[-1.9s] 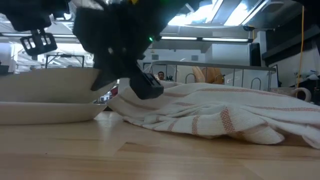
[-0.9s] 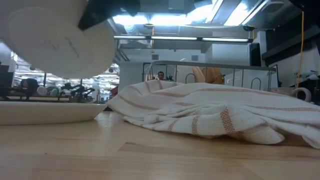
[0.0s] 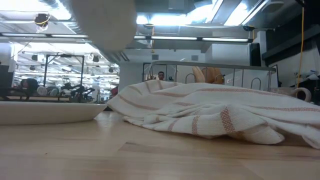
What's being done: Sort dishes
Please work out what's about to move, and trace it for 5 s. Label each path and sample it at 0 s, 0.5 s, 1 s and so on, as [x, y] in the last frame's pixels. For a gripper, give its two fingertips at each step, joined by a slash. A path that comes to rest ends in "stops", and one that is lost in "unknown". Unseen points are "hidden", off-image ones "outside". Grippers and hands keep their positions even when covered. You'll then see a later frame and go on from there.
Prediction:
white plate: [102, 6] [129, 21] [155, 35] [176, 48] [174, 53] [172, 57] [170, 61] [170, 59] [176, 60] [176, 62] [175, 71]
robot's left gripper: outside outside outside [70, 9]/[70, 9] [70, 10]/[70, 10] [70, 10]/[70, 10] [70, 10]/[70, 10] [69, 13]/[69, 13] stops
robot's right gripper: outside outside [162, 20]/[163, 21] [173, 29]/[173, 29] [167, 39]/[167, 39] [167, 41]/[167, 42] [167, 44]/[168, 44] [168, 40]/[168, 40] [172, 41]/[173, 42] [172, 45]/[172, 46] [166, 59]/[170, 60]

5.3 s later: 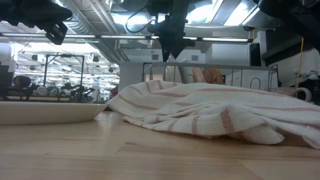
robot's left gripper: [69, 13]/[69, 13] [69, 16]/[69, 16] [69, 16]/[69, 16] [69, 16]/[69, 16] [69, 16]/[69, 16] [69, 16]/[69, 16] [69, 16]/[69, 16] [70, 18]/[70, 18] [66, 18]/[66, 18] [51, 14]/[49, 13] outside
robot's right gripper: [165, 62]/[170, 63] [169, 60]/[172, 61] [171, 56]/[174, 57] [169, 56]/[172, 58] [172, 57]/[175, 58] [172, 56]/[175, 58] [173, 63]/[178, 66] [177, 51]/[180, 55] [177, 28]/[179, 33] outside/[139, 9] [129, 12]/[126, 19]

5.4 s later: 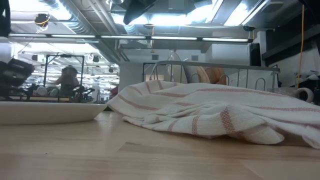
white deep plate: [39, 112] [51, 111] [63, 111] [69, 111] [73, 110] [78, 109] [78, 100] [74, 82] [77, 73] [81, 59] [80, 50]
robot's left gripper: outside outside [20, 108]/outside [29, 110]/[9, 116] [36, 116]/[19, 123] [39, 118]/[36, 120] [41, 104]/[40, 105] [43, 69]/[43, 69] [48, 61]/[48, 61] [51, 38]/[51, 38] [57, 5]/[57, 5]
robot's right gripper: [129, 19]/[126, 24] [127, 22]/[125, 25] [114, 74]/[114, 68] [103, 107]/[104, 99] [89, 109]/[91, 103] [83, 97]/[86, 93] [89, 48]/[91, 47] [104, 24]/[100, 26] [94, 27]/[89, 28] [84, 26]/[81, 27] [86, 28]/[83, 29]

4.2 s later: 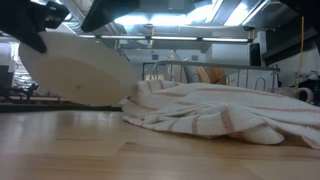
white deep plate: [78, 69] [83, 53] [78, 48] [72, 44] [69, 44] [70, 44] [92, 26] [117, 16] [137, 22] [158, 28] [170, 40]
robot's left gripper: [49, 52]/[49, 52] [52, 29]/[52, 29] outside outside outside outside outside outside outside outside outside
robot's right gripper: [89, 29]/[85, 30] [84, 26]/[81, 27] [85, 28]/[83, 28] [86, 29]/[85, 29] [84, 28]/[84, 28] [86, 30]/[85, 30] [90, 5]/[91, 8] outside [147, 8]/[149, 11] [152, 9]/[155, 11] [159, 21]/[162, 23]

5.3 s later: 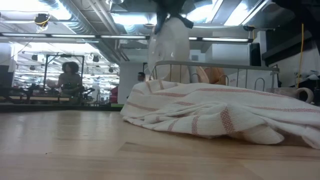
white deep plate: [169, 51] [170, 57] [170, 63] [169, 66] [168, 69] [166, 71] [167, 72] [168, 73] [171, 74] stops
robot's right gripper: [155, 34]/[158, 35] [157, 41]/[159, 42] [155, 48]/[158, 49] [153, 52]/[158, 54] [149, 62]/[157, 64] [150, 60]/[159, 64] [156, 52]/[165, 55] [158, 52]/[166, 54] [162, 46]/[169, 47] [180, 50]/[185, 47] [180, 29]/[185, 27]

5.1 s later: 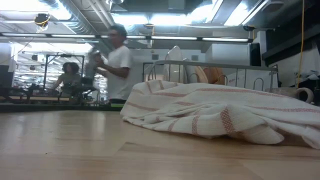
robot's left gripper: outside outside [55, 8]/[54, 7] outside [67, 12]/[66, 11] [82, 28]/[82, 27] [81, 27]/[81, 26] [77, 48]/[77, 48] stops
robot's right gripper: [184, 18]/[188, 16] outside outside [251, 26]/[251, 22] [228, 17]/[226, 20] [208, 22]/[203, 24] [236, 32]/[233, 32] [249, 65]/[246, 64] [254, 76]/[248, 74] stops

